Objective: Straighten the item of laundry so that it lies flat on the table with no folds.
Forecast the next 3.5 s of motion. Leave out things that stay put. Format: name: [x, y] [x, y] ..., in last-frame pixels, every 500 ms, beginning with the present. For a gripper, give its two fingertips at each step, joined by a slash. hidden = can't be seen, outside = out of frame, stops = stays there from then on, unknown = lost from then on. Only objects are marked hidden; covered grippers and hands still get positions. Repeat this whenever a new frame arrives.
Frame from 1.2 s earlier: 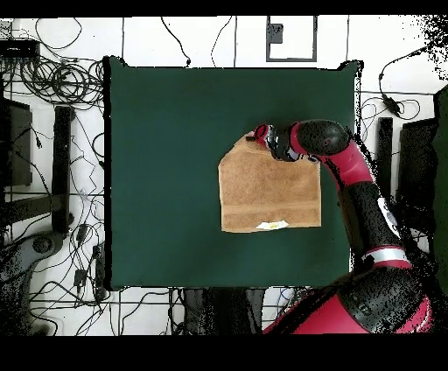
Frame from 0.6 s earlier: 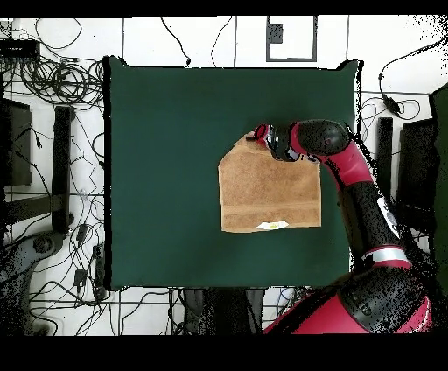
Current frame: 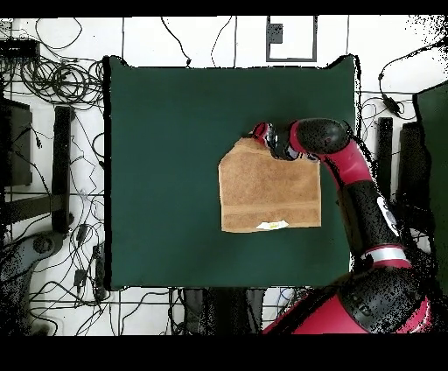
gripper: [250, 138]/[251, 139] [242, 134]/[251, 140] [245, 137]/[249, 140] [246, 139]/[246, 139] [238, 134]/[247, 140] [238, 134]/[247, 140] [241, 140]/[241, 140] [238, 137]/[241, 139]

